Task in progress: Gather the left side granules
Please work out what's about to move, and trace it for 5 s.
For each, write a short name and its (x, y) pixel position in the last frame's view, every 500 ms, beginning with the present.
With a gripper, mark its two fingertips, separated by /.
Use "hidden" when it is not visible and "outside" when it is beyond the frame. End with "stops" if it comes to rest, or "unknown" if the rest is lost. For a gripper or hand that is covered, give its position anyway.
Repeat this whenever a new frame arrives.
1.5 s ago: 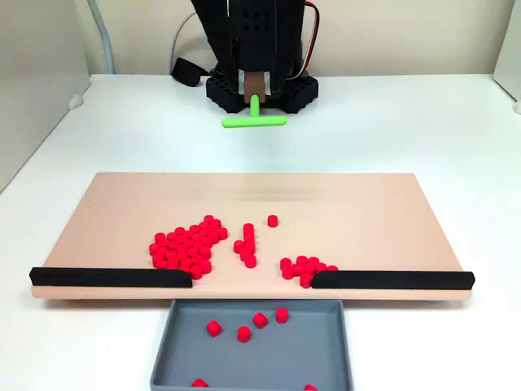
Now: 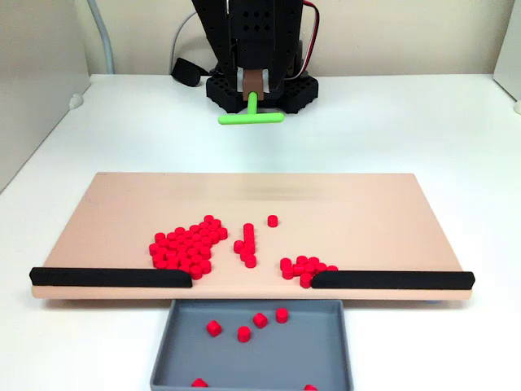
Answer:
green T-shaped pusher with brown handle: (252, 100) (242, 100) (269, 100) (319, 118) (332, 135) (347, 153) (355, 182) (340, 196) (326, 210) (312, 222) (298, 224)
red cylindrical granule: (273, 221) (273, 221) (273, 221) (273, 221) (273, 221) (273, 221) (273, 221) (269, 221) (266, 221) (261, 222) (246, 223)
gripper: (242, 89)/(253, 89) (239, 88)/(251, 89) (263, 88)/(274, 89) (325, 98)/(335, 101) (349, 121)/(358, 124) (368, 139)/(375, 145) (380, 168)/(383, 174) (367, 203)/(369, 211) (352, 213)/(353, 220) (332, 216)/(334, 224) (312, 219)/(314, 228)

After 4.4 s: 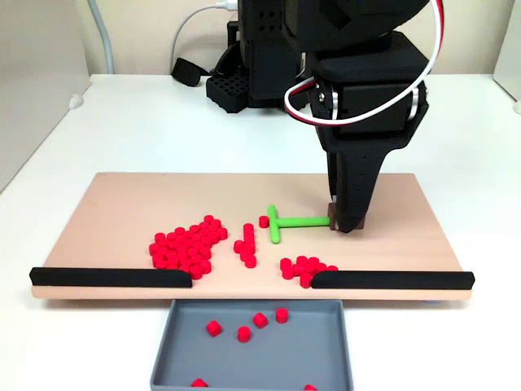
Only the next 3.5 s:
green T-shaped pusher with brown handle: (314, 222) (301, 224) (313, 217) (355, 173) (318, 97) (272, 98) (259, 106) (256, 107)
red cylindrical granule: (264, 222) (249, 223) (243, 223) stops
gripper: (337, 216)/(339, 223) (313, 219)/(315, 227) (317, 218)/(319, 226) (384, 176)/(389, 183) (339, 81)/(349, 83) (252, 83)/(264, 83) (250, 96)/(262, 96) (248, 96)/(259, 97)

